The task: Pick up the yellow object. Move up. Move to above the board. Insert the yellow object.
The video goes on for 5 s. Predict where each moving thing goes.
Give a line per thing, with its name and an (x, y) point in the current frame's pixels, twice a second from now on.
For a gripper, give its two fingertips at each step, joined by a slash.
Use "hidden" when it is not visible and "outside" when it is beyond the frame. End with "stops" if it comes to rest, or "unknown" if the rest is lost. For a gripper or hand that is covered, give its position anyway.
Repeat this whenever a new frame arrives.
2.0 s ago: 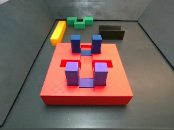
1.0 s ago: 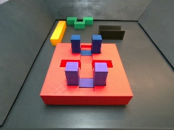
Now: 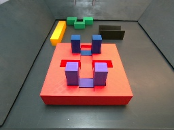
yellow bar: (58, 33) (58, 33) (58, 33) (58, 33) (58, 33) (58, 33) (58, 33) (55, 34) (55, 33) (55, 28) (55, 23)
gripper: (93, 5)/(75, 4) (80, 21)/(63, 20) (70, 22)/(54, 22) (69, 26)/(53, 26) (65, 30)/(50, 30) (64, 33)/(49, 32) (63, 33)/(48, 33) (59, 34)/(52, 33) (60, 33)/(53, 33) (60, 32)/(53, 32) (60, 25)/(53, 25)

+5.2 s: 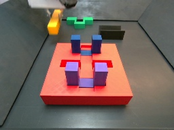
yellow bar: (55, 21) hidden hidden hidden hidden hidden hidden hidden (100, 26) (95, 35) (90, 44)
gripper: (59, 20)/(52, 20) outside outside outside outside outside outside outside (111, 11)/(96, 11) (95, 35)/(82, 34) (97, 44)/(83, 43)

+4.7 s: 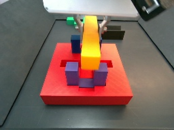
yellow bar: (91, 42) (89, 45) (88, 49) (87, 52) (88, 53) (88, 54) (88, 56) (87, 60) (87, 63) stops
gripper: (96, 38)/(83, 38) (96, 44)/(83, 43) (94, 45)/(81, 44) (93, 48)/(80, 47) (92, 48)/(79, 48) (94, 49)/(81, 49) (93, 54)/(80, 53) (92, 61)/(81, 60) (92, 63)/(80, 62) (92, 61)/(80, 60) (92, 62)/(81, 61)

